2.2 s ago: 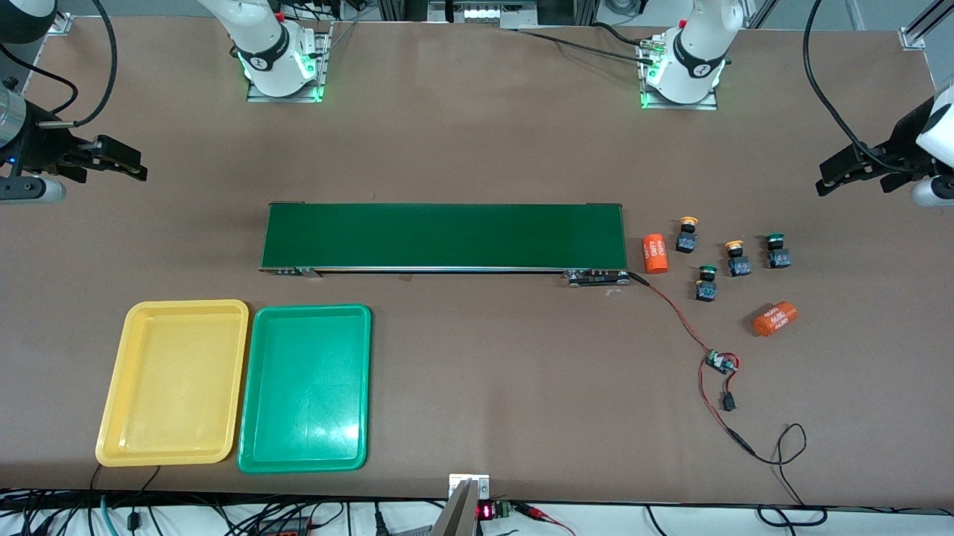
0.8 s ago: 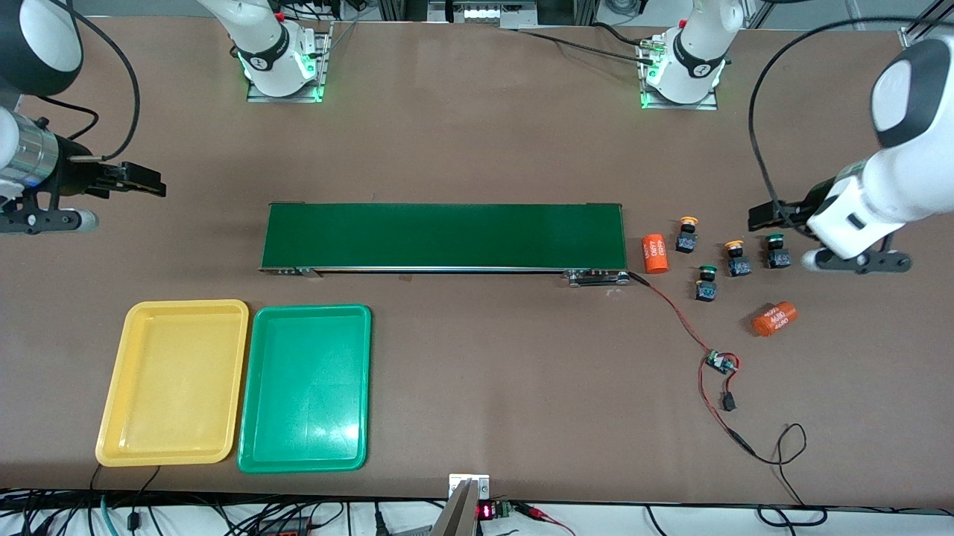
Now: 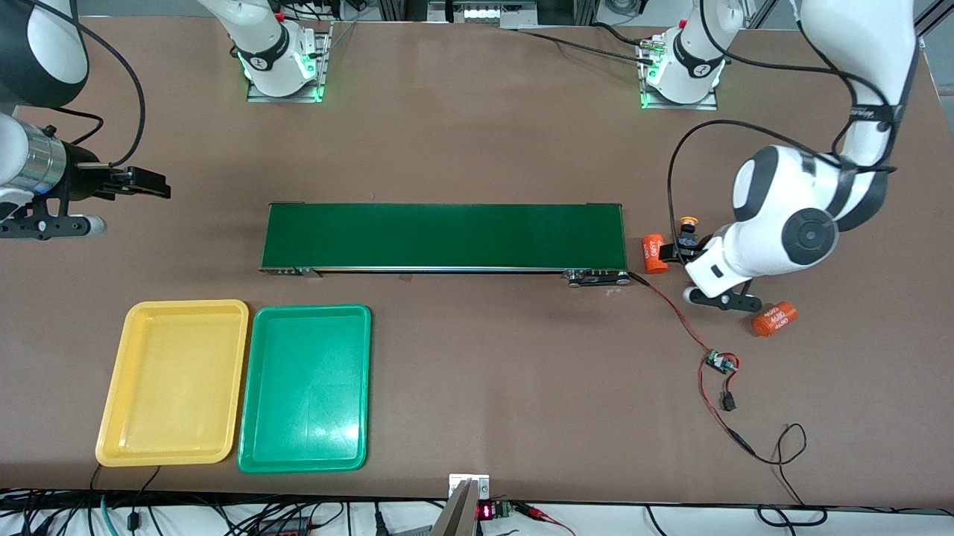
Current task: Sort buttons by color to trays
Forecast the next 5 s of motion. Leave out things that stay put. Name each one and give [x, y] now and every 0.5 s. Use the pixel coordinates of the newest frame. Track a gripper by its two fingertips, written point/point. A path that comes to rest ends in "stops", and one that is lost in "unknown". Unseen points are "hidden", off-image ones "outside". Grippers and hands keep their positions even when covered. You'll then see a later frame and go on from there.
orange cylinder: [654, 253] [654, 253] [654, 253] [655, 254] [657, 259] hidden [593, 233] [586, 234] [577, 235] [567, 233] [558, 232]
robot's left gripper: [665, 258]/[707, 264] [647, 251]/[686, 257] [637, 252]/[673, 256] [637, 253]/[666, 256] [648, 264]/[668, 267] [625, 238]/[643, 253] [593, 222]/[599, 243] [588, 226]/[586, 246] [608, 229]/[610, 268] [697, 266]/[722, 303] [701, 274]/[740, 291]

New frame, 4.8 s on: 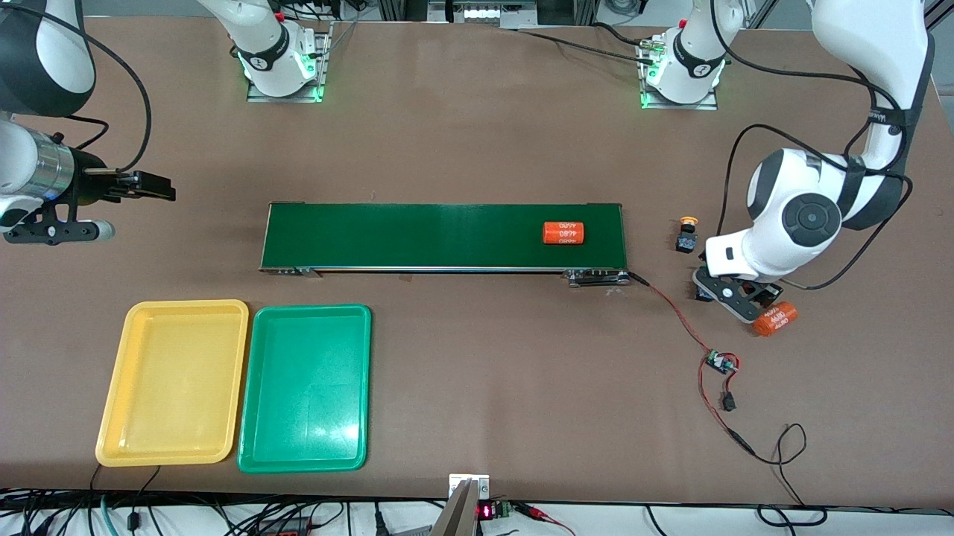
orange cylinder: [562, 232] [553, 232] [543, 232] [534, 232] [525, 232] [516, 232] [506, 232] [496, 232] [486, 232] [478, 232] [468, 232]
green push button: [707, 283] [707, 283] [707, 283] [706, 285] [681, 272] [612, 242] [580, 231] [577, 233] [574, 235] [566, 235] [556, 235]
robot's left gripper: [708, 270]/[744, 298] [689, 275]/[726, 285] [684, 284]/[719, 292] [689, 286]/[708, 290] [680, 280]/[697, 284] [597, 238]/[614, 240] [577, 238]/[595, 240] [581, 243]/[619, 246] [685, 277]/[722, 266] [770, 271]/[808, 264] [769, 253]/[806, 251]
robot's right gripper: [121, 197]/[171, 196] [121, 197]/[171, 196] [120, 197]/[171, 196] [120, 197]/[171, 196] [120, 197]/[171, 196] [120, 197]/[171, 196] [120, 197]/[171, 196] [137, 202]/[185, 201] [155, 180]/[201, 178] [188, 178]/[230, 176] [301, 181]/[344, 184]

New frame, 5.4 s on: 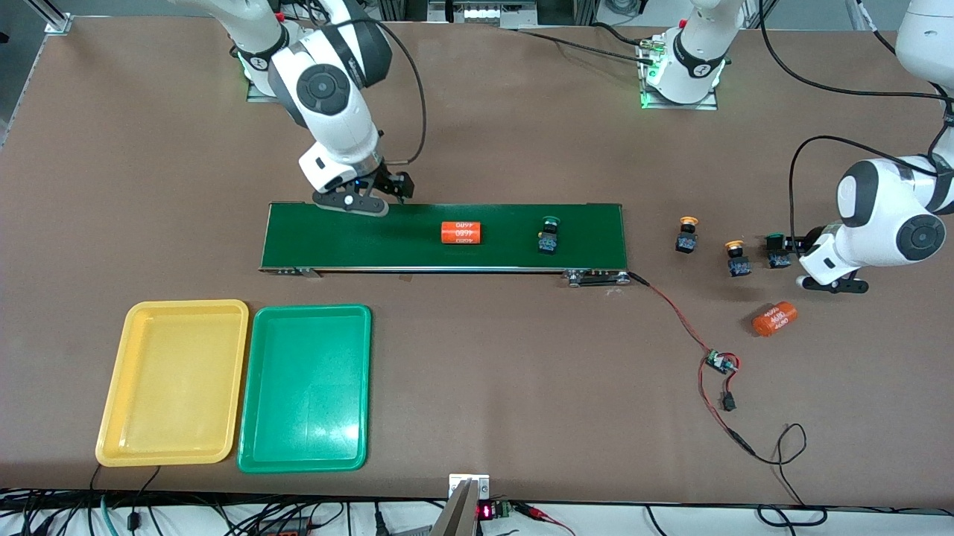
orange cylinder: [461, 232] [452, 232] [441, 232] [431, 232] [422, 232] [413, 232] [404, 232] [396, 232] [388, 232] [379, 232] [371, 232]
green push button: [549, 235] [540, 235] [529, 235] [519, 235] [510, 235] [500, 235] [491, 235] [482, 235] [474, 235] [466, 235] [457, 235]
green push button: [777, 250] [779, 251] [787, 259] [737, 264] [646, 247] [595, 234] [584, 231] [577, 229] [571, 229] [563, 229] [554, 229]
robot's left gripper: [771, 247]/[809, 249] [762, 249]/[796, 251] [780, 259]/[797, 260] [743, 267]/[761, 271] [636, 250]/[654, 253] [587, 229]/[603, 231] [576, 228]/[597, 232] [598, 235]/[638, 241] [663, 248]/[704, 253] [677, 249]/[715, 256] [668, 241]/[704, 247]
robot's right gripper: [356, 193]/[398, 200] [358, 206]/[399, 213] [357, 207]/[399, 214] [358, 212]/[400, 219] stops

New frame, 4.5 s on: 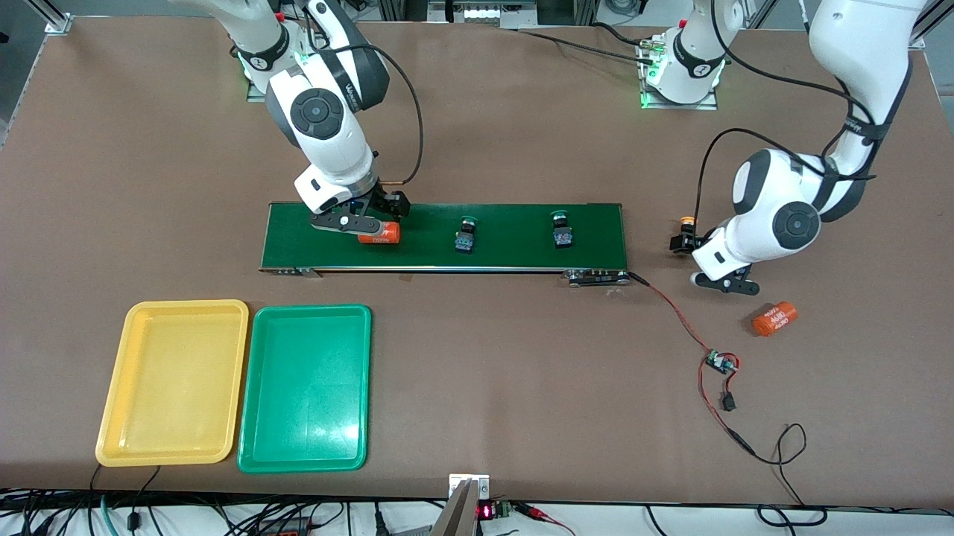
orange cylinder: [379, 232] [370, 232] [361, 232] [352, 232] [343, 232] [334, 232] [327, 232] [320, 231] [312, 225] hidden hidden
green push button: [465, 235] [456, 235] [447, 235] [438, 235] [430, 235] [421, 235] [414, 235] [408, 234] hidden hidden hidden
green push button: [562, 229] [553, 229] [545, 229] [536, 229] [528, 229] [519, 229] [511, 229] [503, 229] [494, 229] [485, 229] [476, 229]
yellow push button: [686, 234] [687, 234] hidden hidden hidden hidden [593, 235] [588, 235] [580, 235] [570, 235] [561, 235]
robot's left gripper: [675, 249]/[713, 256] [668, 240]/[703, 246] [671, 232]/[695, 238] [684, 244]/[701, 248] [620, 238]/[637, 244] [593, 233]/[610, 238] [592, 242]/[621, 250] [677, 261]/[716, 260] [739, 260]/[776, 252] [726, 262]/[761, 255] [724, 261]/[753, 257]
robot's right gripper: [354, 213]/[395, 219] [358, 220]/[399, 225] [369, 224]/[409, 228] [376, 221]/[416, 226] [379, 224]/[419, 230] [383, 222]/[422, 229] [388, 222]/[426, 227] [399, 230]/[424, 232] [398, 234]/[412, 235] [353, 259]/[370, 260] [275, 317]/[292, 316]

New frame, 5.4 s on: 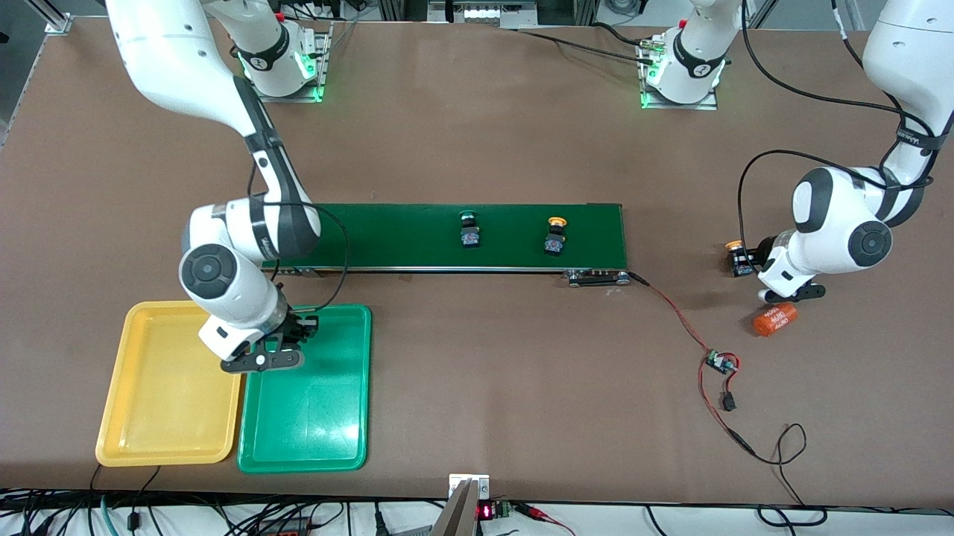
orange cylinder: hidden hidden [263, 223] hidden hidden hidden [222, 235] stops
green push button: [470, 229] [460, 229] [450, 229] [441, 229] [432, 229] [423, 229] [414, 229] [405, 229] hidden hidden hidden
yellow push button: [555, 235] [545, 235] [536, 235] [527, 235] [518, 235] [509, 235] [500, 235] [490, 235] [480, 235] [471, 235] [462, 235]
yellow push button: [739, 258] [710, 253] [632, 233] [608, 235] [601, 235] [595, 234] [589, 234] [580, 234] [571, 234] [561, 234] [551, 234]
robot's left gripper: [730, 260]/[746, 258] [712, 260]/[731, 261] [628, 241]/[646, 245] [603, 236]/[620, 240] [596, 232]/[613, 235] [602, 242]/[640, 248] [704, 266]/[744, 275] [758, 290]/[797, 315] [759, 301]/[792, 329] [758, 306]/[789, 337] [755, 304]/[784, 335]
robot's right gripper: [285, 340]/[301, 339] [293, 347]/[309, 345] [287, 346]/[320, 342] [301, 323]/[341, 321] [307, 270]/[350, 269] [353, 229]/[395, 231] [360, 231]/[401, 235] [367, 230]/[407, 235] [372, 228]/[411, 233] [380, 233]/[405, 236] [372, 240]/[390, 243]

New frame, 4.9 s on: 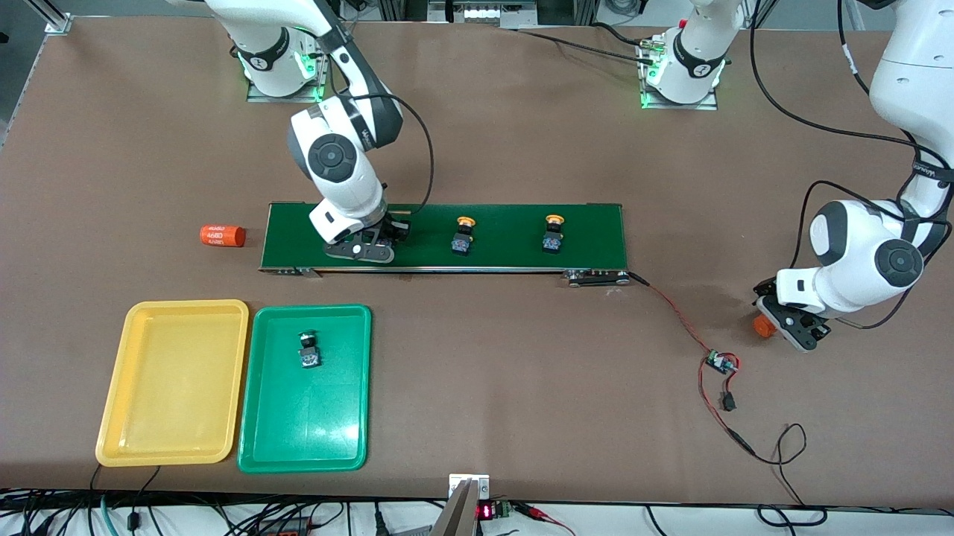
yellow push button: [464, 235] [454, 235] [445, 235] [435, 235] [426, 235] [417, 235] [407, 235] [398, 235] [392, 235] hidden hidden
yellow push button: [553, 234] [543, 234] [534, 234] [526, 234] [516, 234] [506, 234] [497, 234] [488, 234] [479, 234] [470, 234] [462, 234]
orange cylinder: [774, 320] [771, 316] [764, 313] hidden [599, 244] [587, 229] [577, 228] [569, 233] [560, 235] [551, 233] [544, 232]
robot's left gripper: [757, 304]/[786, 335] [755, 310]/[772, 328] [752, 309]/[766, 326] [668, 281]/[676, 301] [598, 240]/[599, 261] [582, 215]/[581, 235] [578, 213]/[578, 244] [628, 251]/[643, 291] [662, 274]/[695, 306] [694, 288]/[741, 306] [761, 296]/[814, 300]
robot's right gripper: [375, 239]/[393, 242] [348, 283]/[368, 283] [324, 349]/[342, 349] [327, 362]/[345, 361] [310, 358]/[350, 358] [292, 313]/[335, 314] [290, 238]/[333, 243] [338, 213]/[379, 219] [354, 221]/[393, 228] [348, 227]/[387, 235] [355, 232]/[383, 238]

